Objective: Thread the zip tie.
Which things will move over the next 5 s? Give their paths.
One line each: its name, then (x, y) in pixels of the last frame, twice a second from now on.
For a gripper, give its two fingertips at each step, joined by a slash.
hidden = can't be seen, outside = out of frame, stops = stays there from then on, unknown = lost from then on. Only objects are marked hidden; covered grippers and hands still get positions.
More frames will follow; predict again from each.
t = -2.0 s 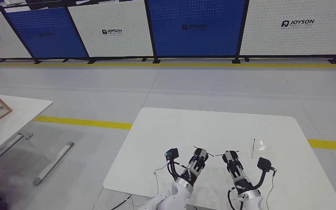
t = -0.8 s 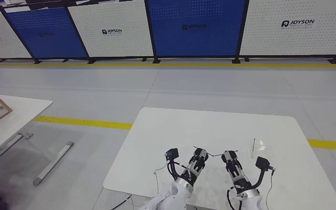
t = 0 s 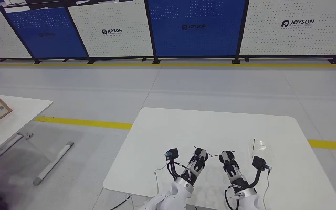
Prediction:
robot's left gripper: (205, 149)/(205, 149) (205, 147)/(206, 147) (206, 148)/(206, 147) (205, 147)/(205, 147) (205, 151)/(207, 147) (207, 152)/(209, 150) (208, 151)/(209, 151) (210, 152)/(210, 152) (210, 152)/(211, 152) (204, 154)/(212, 148) (208, 151)/(208, 151)

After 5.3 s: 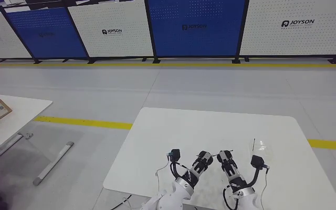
black zip tie: (205, 155) (200, 150) (197, 146) (198, 146) (199, 148) (203, 151) (205, 153) stops
black zip tie: (222, 153) (217, 146) (213, 141) (215, 141) (217, 143) (220, 147) (223, 150) (224, 151) (222, 152) (224, 152) (224, 150)
robot's left gripper: (209, 152)/(210, 152) (204, 147)/(204, 147) (198, 142)/(198, 142) (198, 142)/(198, 142) (201, 144)/(201, 144) (205, 147)/(205, 147) (208, 150)/(208, 150) stops
robot's right gripper: (220, 151)/(220, 151) (222, 148)/(227, 154) (229, 150)/(235, 159) (216, 155)/(234, 156) (211, 158)/(231, 157) (207, 156)/(223, 155) (208, 154)/(215, 153) (209, 153)/(215, 152) (212, 152)/(213, 152) stops

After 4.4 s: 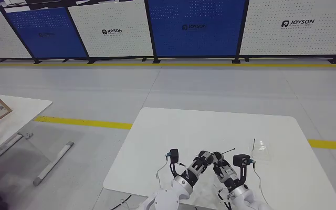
black zip tie: (224, 153) (224, 151) (224, 150) (222, 151) (219, 151) (218, 152) (216, 152) (214, 153) (212, 154) (210, 153) (208, 150)
robot's right gripper: (211, 153)/(211, 153) (211, 154)/(211, 154) (210, 155)/(219, 154) (211, 153)/(218, 152) (214, 153)/(214, 153) (212, 154)/(212, 154) (211, 155)/(211, 155) stops

